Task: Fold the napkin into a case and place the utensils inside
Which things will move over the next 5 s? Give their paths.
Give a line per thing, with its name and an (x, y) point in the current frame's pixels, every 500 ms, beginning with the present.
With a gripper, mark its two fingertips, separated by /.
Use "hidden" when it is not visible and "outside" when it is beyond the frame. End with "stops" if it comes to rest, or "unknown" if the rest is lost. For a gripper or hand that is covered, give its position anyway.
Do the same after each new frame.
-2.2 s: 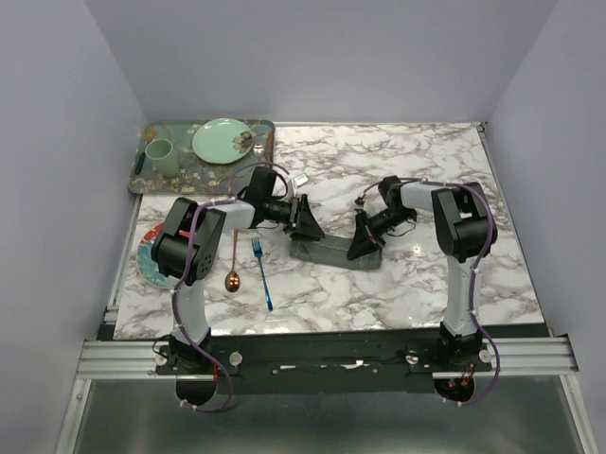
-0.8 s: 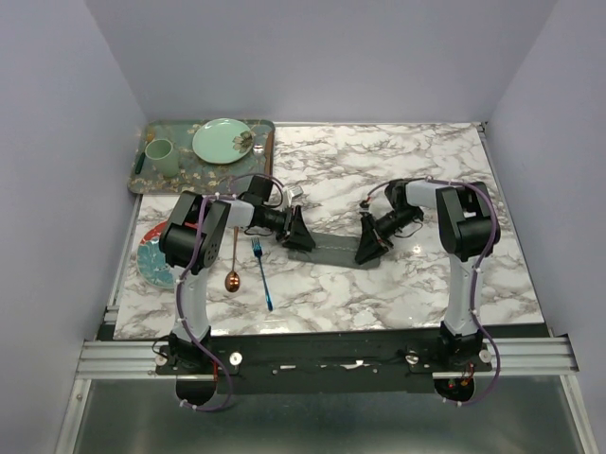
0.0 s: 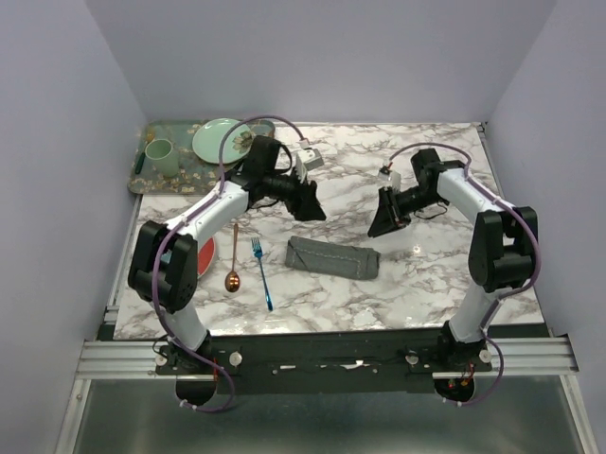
robot's left gripper: (320, 204)/(327, 217) (354, 240)/(351, 256) (362, 245)/(358, 258) (365, 250)/(363, 260) (364, 257)/(364, 257) (360, 264)/(360, 264) (360, 260)/(360, 260) (357, 260)/(357, 260) (352, 256)/(352, 256) stops
robot's right gripper: (368, 235)/(372, 235) (377, 247)/(381, 248) (378, 250)/(381, 251) (377, 251)/(381, 252) (377, 251)/(381, 252) (374, 247)/(376, 248) (368, 253)/(370, 253) (366, 261)/(368, 261) (367, 246)/(369, 247) (367, 242)/(369, 242) (361, 242)/(364, 242)

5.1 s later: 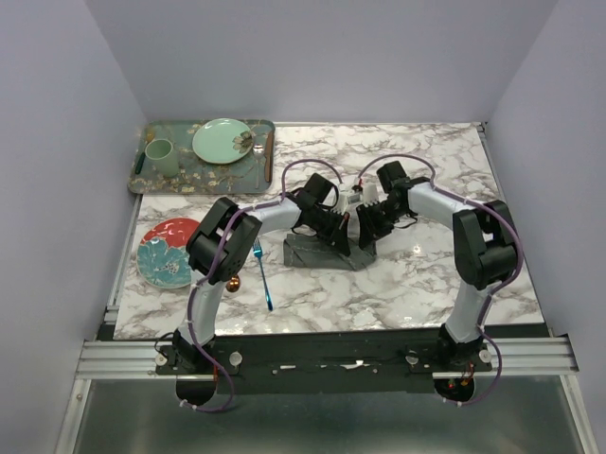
robot's left gripper: (349, 253)/(349, 253) (348, 252)/(348, 252) (347, 252)/(347, 252) (346, 251)/(346, 251) (346, 251)/(346, 251) (346, 251)/(346, 251) (346, 251)/(346, 251) (347, 251)/(347, 251) (350, 244)/(350, 244) (353, 239)/(353, 239) (350, 239)/(354, 240)
robot's right gripper: (360, 246)/(363, 245) (359, 246)/(365, 243) (357, 246)/(362, 241) (353, 245)/(357, 240) (361, 243)/(364, 239) (358, 238)/(363, 231) (358, 241)/(361, 237) stops

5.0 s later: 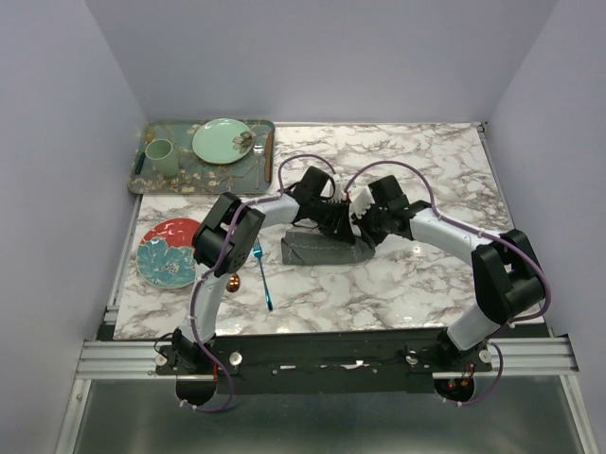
gray cloth napkin: (328, 249) (328, 249) (328, 249) (328, 248) (332, 246) (333, 247) (333, 248) stops
robot's left gripper: (350, 239)/(354, 240) (339, 225)/(340, 225) (355, 240)/(355, 240) (362, 243)/(362, 243) (366, 244)/(366, 244) (358, 242)/(358, 242) (364, 242)/(364, 242) (368, 245)/(368, 245) (374, 245)/(374, 245) (367, 235)/(368, 233) (356, 243)/(356, 242)

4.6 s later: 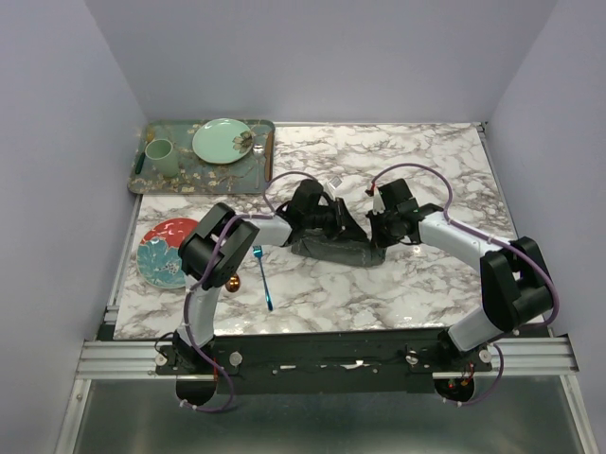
gray cloth napkin: (338, 247) (338, 248) (337, 248) (338, 248) (338, 247) (337, 251) (337, 260) (338, 266) stops
robot's left gripper: (363, 234)/(365, 233) (359, 242)/(359, 242) (362, 245)/(365, 243) (329, 206)/(337, 204) (296, 215)/(300, 224) (285, 237)/(285, 248) (301, 250)/(299, 259) (319, 253)/(317, 262) (323, 254)/(321, 262) stops
robot's right gripper: (373, 245)/(373, 245) (371, 246)/(371, 246) (370, 254)/(370, 254) (363, 262)/(377, 254) (339, 223)/(349, 218) (330, 229)/(334, 228) (324, 252)/(325, 252) (325, 247)/(328, 246) (328, 252)/(330, 251) stops

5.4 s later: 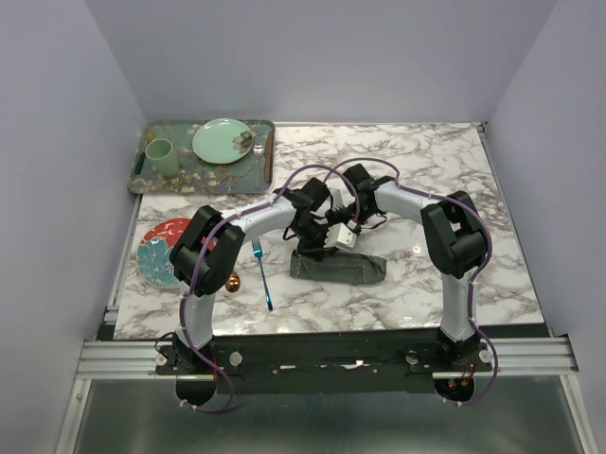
robot's left gripper: (322, 260)/(322, 260) (326, 255)/(326, 255) (326, 250)/(326, 250) (326, 250)/(326, 250) (329, 247)/(329, 247) (330, 248)/(330, 248) (331, 248)/(331, 248) (331, 248)/(331, 248) (331, 247)/(331, 247) (326, 216)/(328, 222) (332, 238)/(332, 238)
robot's right gripper: (330, 252)/(330, 252) (330, 252)/(330, 252) (331, 250)/(331, 250) (336, 240)/(338, 239) (336, 247)/(336, 247) (337, 247)/(337, 247) (345, 242)/(353, 240) (349, 254)/(357, 251) (354, 254)/(354, 254) (354, 254)/(354, 254) (354, 247)/(354, 247)

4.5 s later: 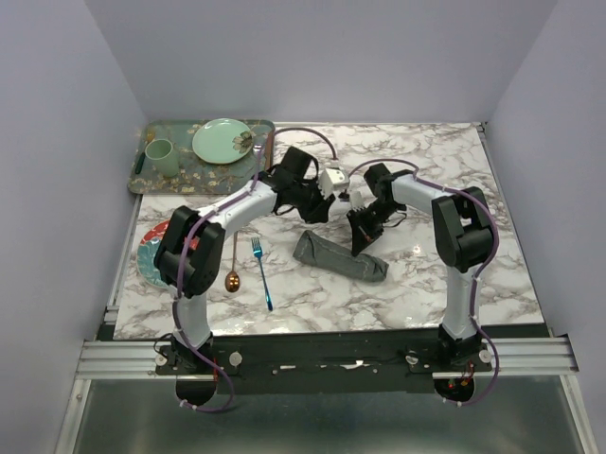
gray cloth napkin: (340, 257) (340, 255) (341, 252) (342, 249) (343, 246) stops
robot's left gripper: (326, 216)/(328, 222) (332, 238)/(332, 238) (338, 240)/(338, 240) stops
robot's right gripper: (354, 254)/(354, 254) (354, 247)/(354, 247) (354, 243)/(354, 243) (354, 238)/(354, 238) (361, 217)/(368, 210) (361, 231)/(362, 230) (367, 240)/(367, 240) (370, 234)/(370, 234) (373, 241)/(373, 241) (365, 226)/(366, 224) (380, 227)/(381, 227)

